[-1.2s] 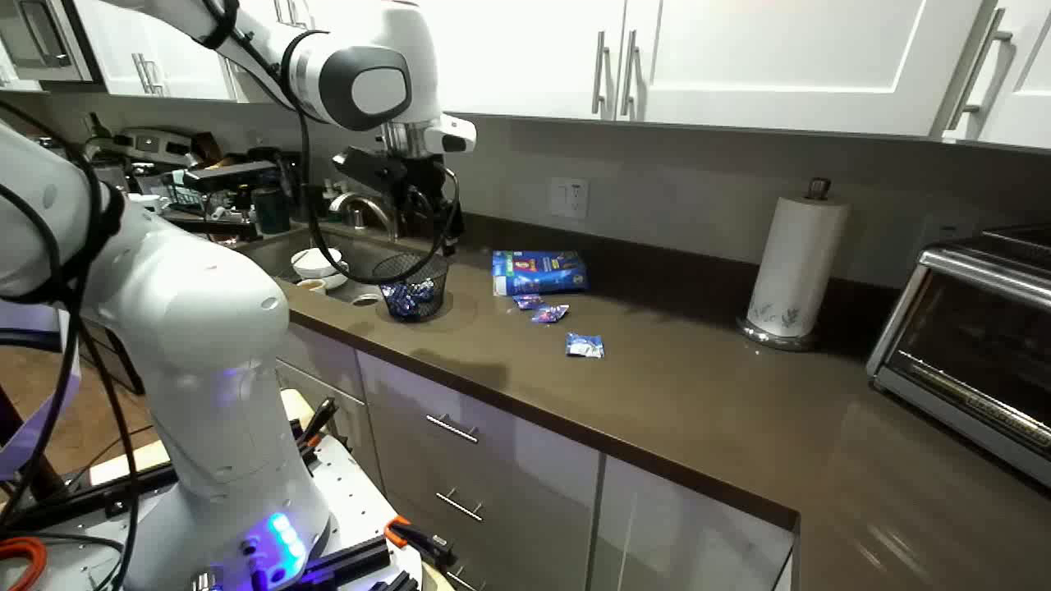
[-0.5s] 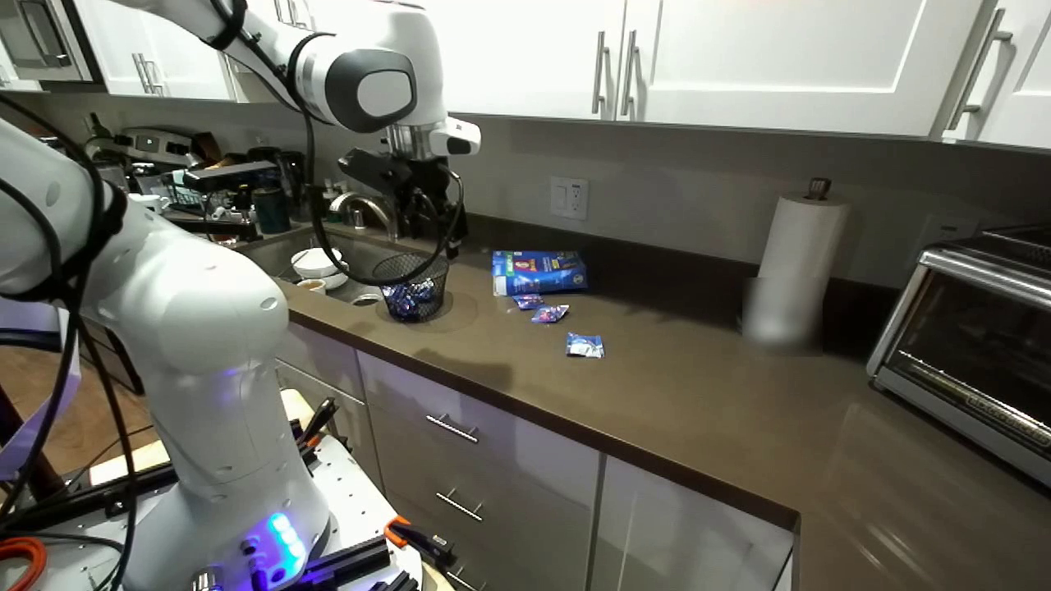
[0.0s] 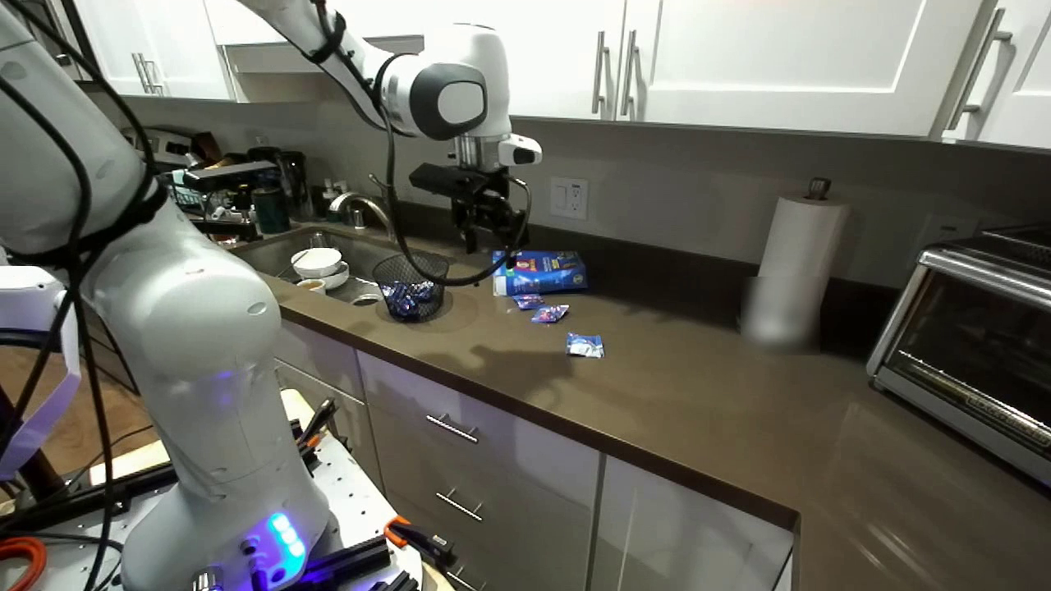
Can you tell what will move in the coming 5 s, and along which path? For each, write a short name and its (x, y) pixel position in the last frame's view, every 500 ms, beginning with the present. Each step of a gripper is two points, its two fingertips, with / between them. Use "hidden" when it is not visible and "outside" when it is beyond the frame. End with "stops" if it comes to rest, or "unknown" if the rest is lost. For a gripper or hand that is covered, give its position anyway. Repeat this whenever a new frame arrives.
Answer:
small blue snack packet: (585, 345) (585, 345) (585, 345) (585, 345) (585, 345) (581, 343) (565, 335) (544, 326) (506, 316) (474, 307) (450, 279)
gripper: (510, 267)/(475, 254) (550, 287)/(514, 275) (587, 308)/(551, 297) (606, 325)/(570, 313) (608, 343)/(575, 331) (602, 354)/(575, 343) (587, 348)/(577, 344) (549, 328)/(544, 326) (513, 321)/(507, 319) (483, 315)/(477, 313) (456, 281)/(450, 280)

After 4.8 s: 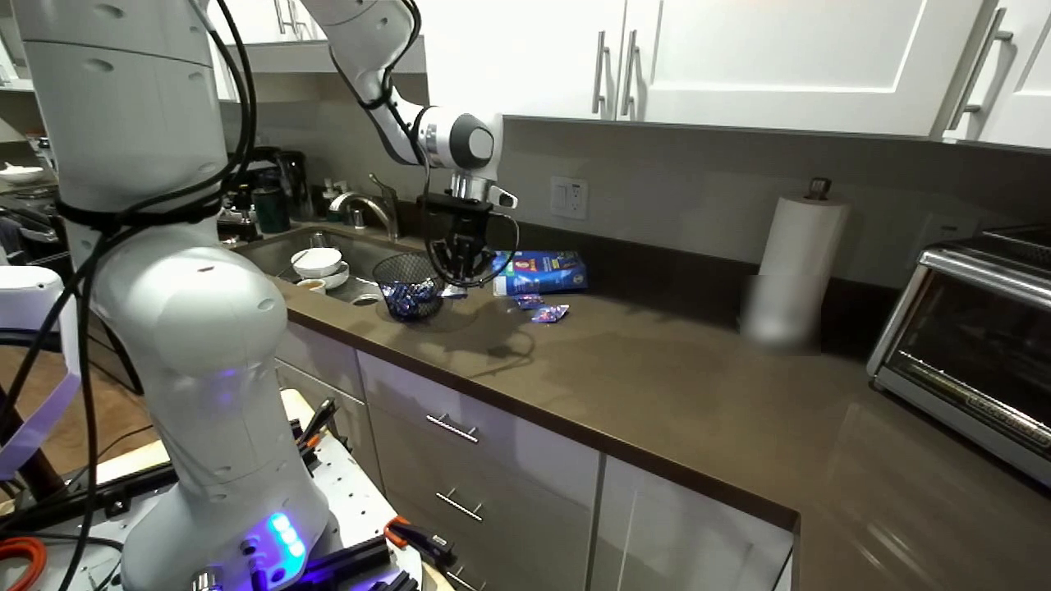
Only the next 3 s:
small blue snack packet: (453, 291) (446, 261) (445, 250) (433, 245) (424, 249) (418, 270) (413, 291)
gripper: (462, 295)/(457, 293) (452, 264)/(446, 264) (453, 246)/(447, 246) (439, 242)/(433, 242) (426, 242)/(421, 241) (414, 241)/(409, 241) (412, 243)/(394, 240)

